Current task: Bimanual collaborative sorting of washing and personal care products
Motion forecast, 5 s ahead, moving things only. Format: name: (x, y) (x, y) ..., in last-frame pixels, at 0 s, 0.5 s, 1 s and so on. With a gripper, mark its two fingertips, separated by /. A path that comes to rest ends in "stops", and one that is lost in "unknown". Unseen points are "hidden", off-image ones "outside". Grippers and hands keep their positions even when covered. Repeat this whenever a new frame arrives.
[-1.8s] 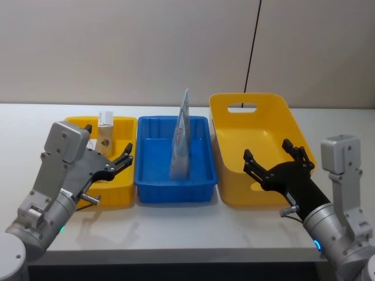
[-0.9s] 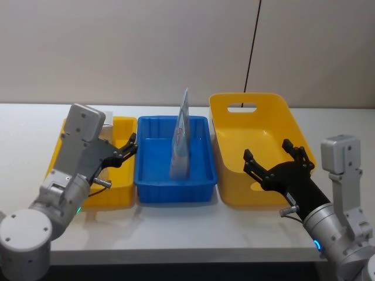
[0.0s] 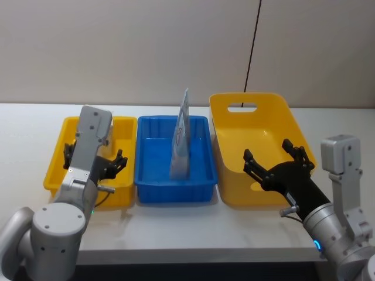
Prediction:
white marbled soap box: (90, 160) (90, 160) (90, 160) (90, 160) (90, 160) (90, 160) (90, 160) (90, 160) (92, 160) (90, 153) (88, 134)
robot's left gripper: (78, 143)/(117, 154) (78, 148)/(117, 157) (71, 148)/(109, 156) (66, 157)/(104, 164) (68, 161)/(105, 166) (69, 158)/(106, 161) (74, 157)/(109, 157) (78, 157)/(106, 156) (85, 156)/(98, 156) (83, 152)/(96, 152) (77, 128)/(91, 130)

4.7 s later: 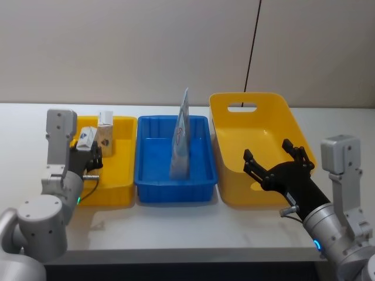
white marbled soap box: (88, 148) (88, 124) (100, 108) (115, 102) (132, 108) (150, 125) (165, 156) (168, 185) (161, 189) (156, 191) (155, 191)
robot's left gripper: (80, 144)/(93, 145) (78, 117)/(92, 120) (89, 97)/(103, 104) (106, 89)/(119, 98) (122, 91)/(133, 103) (142, 107)/(150, 121) (160, 140)/(164, 156) (161, 168)/(163, 185) (152, 172)/(154, 189) (149, 173)/(150, 190) (148, 173)/(149, 190)
robot's right gripper: (247, 151)/(285, 140) (247, 151)/(285, 140) (247, 151)/(285, 140) (247, 151)/(285, 140) (247, 151)/(285, 140) (247, 151)/(285, 140) (247, 151)/(285, 140) (247, 151)/(285, 140) (247, 151)/(285, 140) (242, 145)/(277, 130) (238, 141)/(268, 119)

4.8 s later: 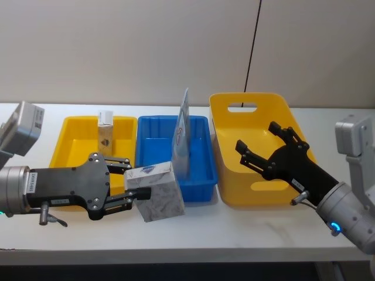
robot's right gripper: (239, 142)/(272, 123) (235, 141)/(260, 115) (230, 148)/(246, 116) (225, 164)/(230, 127) (216, 183)/(212, 143) (206, 194)/(199, 153) (195, 206)/(186, 163) (183, 211)/(175, 166) (171, 207)/(165, 163) (161, 213)/(155, 171) (155, 204)/(152, 183)

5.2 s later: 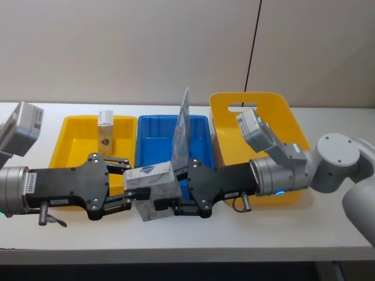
white marbled soap box: (154, 191) (153, 193) (166, 186) (195, 173) (217, 154) (233, 138) (249, 126) (265, 115) (271, 108) (276, 101) (277, 96)
robot's left gripper: (148, 173)/(149, 190) (148, 166)/(151, 198) (146, 159)/(150, 206) stops
robot's right gripper: (154, 202)/(152, 186) (153, 203)/(151, 186) (166, 197)/(164, 180) (194, 182)/(193, 166) (215, 162)/(217, 147) (231, 145)/(236, 132) (247, 131)/(254, 121) (262, 122)/(272, 113) (277, 116)/(288, 109) (277, 108)/(289, 103) (271, 99)/(284, 95)

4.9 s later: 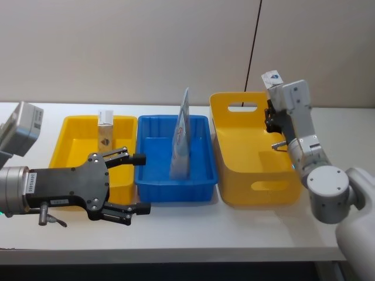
white marbled soap box: (276, 96) (279, 94) (271, 97) (264, 100) (257, 104) (249, 111) (238, 131) (236, 133) stops
robot's right gripper: (272, 100)/(284, 96) (273, 97)/(285, 95) (265, 101)/(277, 99) (249, 100)/(261, 97) (249, 104)/(260, 102) (246, 112)/(257, 109) (238, 110)/(260, 105) (231, 104)/(263, 96) (224, 104)/(257, 94) (219, 115)/(255, 103) (222, 129)/(260, 117)

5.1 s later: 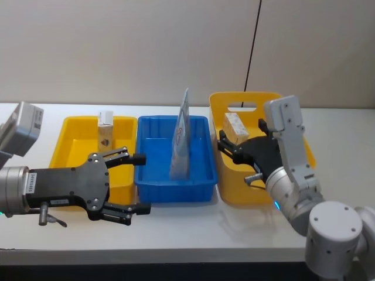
light blue refill pouch: (180, 148) (180, 148) (180, 148) (180, 148) (180, 148) (180, 148) (181, 148) (185, 148) (187, 145) (187, 121) (210, 100)
robot's right gripper: (223, 132)/(260, 120) (211, 141)/(249, 129) (186, 147)/(223, 134) (179, 148)/(214, 133) (171, 143)/(204, 129) (167, 139)/(196, 126) (177, 134)/(190, 128) (187, 134)/(189, 133) (188, 126)/(189, 125) (191, 95)/(192, 95) (226, 71)/(227, 71)

